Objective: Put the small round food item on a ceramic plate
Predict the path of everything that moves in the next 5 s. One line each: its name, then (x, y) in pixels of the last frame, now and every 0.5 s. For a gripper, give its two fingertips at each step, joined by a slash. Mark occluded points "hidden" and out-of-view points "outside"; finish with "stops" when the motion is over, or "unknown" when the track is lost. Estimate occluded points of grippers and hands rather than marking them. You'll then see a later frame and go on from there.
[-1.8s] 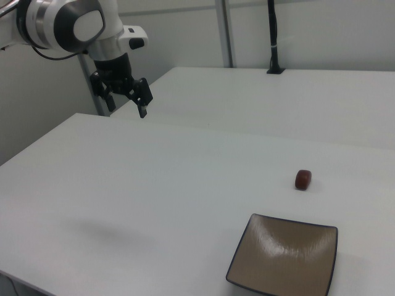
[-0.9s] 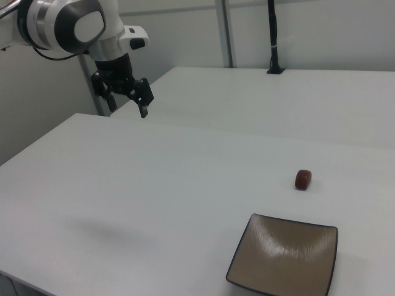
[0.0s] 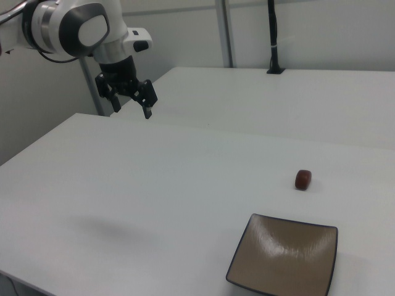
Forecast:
small dark red food item: (303, 180) (303, 180) (303, 180) (303, 180) (303, 180) (303, 180) (303, 180) (303, 180) (302, 178) (301, 176) (288, 162)
gripper: (148, 117)/(120, 111) (160, 118)/(132, 112) (199, 112)/(172, 105) (245, 111)/(219, 105) (279, 125)/(252, 119) (298, 145)/(272, 138) (305, 159)/(278, 153) (310, 173)/(284, 168) (313, 178)/(288, 174) (307, 178)/(297, 177) (306, 160)/(298, 159)

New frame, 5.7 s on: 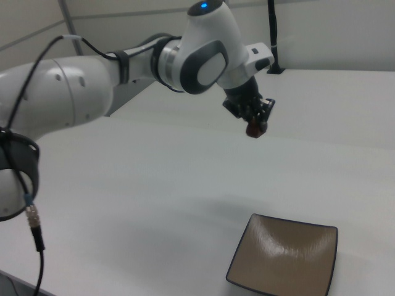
small dark red food item: (256, 128) (231, 151) (242, 186) (263, 221) (275, 243) (279, 253) (282, 262) stops
gripper: (264, 129)/(256, 128) (234, 151)/(225, 150) (252, 186)/(241, 184) (273, 224)/(260, 222) (287, 246)/(275, 245) (291, 256)/(278, 255) (299, 249)/(265, 247) (260, 168)/(220, 162) (202, 123)/(171, 110) (154, 112)/(126, 103) (149, 118)/(122, 110)

